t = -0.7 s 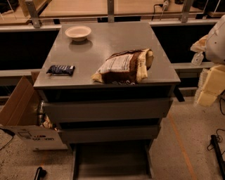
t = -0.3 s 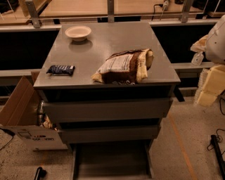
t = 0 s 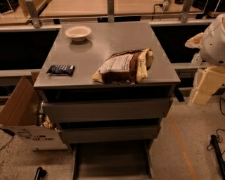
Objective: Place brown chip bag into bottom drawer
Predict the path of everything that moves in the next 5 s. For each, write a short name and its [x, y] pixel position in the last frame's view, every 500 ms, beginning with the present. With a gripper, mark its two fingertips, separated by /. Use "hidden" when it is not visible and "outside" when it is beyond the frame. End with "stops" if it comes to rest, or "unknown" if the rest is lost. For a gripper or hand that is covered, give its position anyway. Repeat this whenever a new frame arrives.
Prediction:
brown chip bag: [125, 67] [125, 67] [124, 68] [123, 70] [121, 71] [151, 76] [153, 88] [141, 100] [134, 107] [132, 121] [134, 143]
robot gripper: [186, 45]/[192, 103] [163, 33]/[171, 94] [149, 36]/[157, 87] [140, 48]/[145, 80] [130, 59]/[134, 73] [154, 50]/[158, 62] [158, 58]/[163, 69] [147, 73]/[153, 82] [134, 82]/[139, 89] [136, 100]/[139, 107] [140, 128]/[141, 133]

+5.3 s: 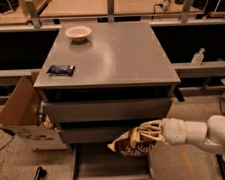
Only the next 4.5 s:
brown chip bag: [134, 143] [135, 146] [139, 153] [135, 155] [133, 155] [130, 156] [128, 156] [128, 160] [130, 170] [130, 170]
robot gripper: [138, 127]/[140, 132] [138, 132]/[140, 136] [141, 142]/[142, 146] [136, 143]/[137, 147] [133, 144]/[134, 148] [131, 145]/[132, 148] [129, 146]/[130, 149] [129, 144]/[129, 152] [129, 139]/[129, 160] [130, 141]/[130, 158]

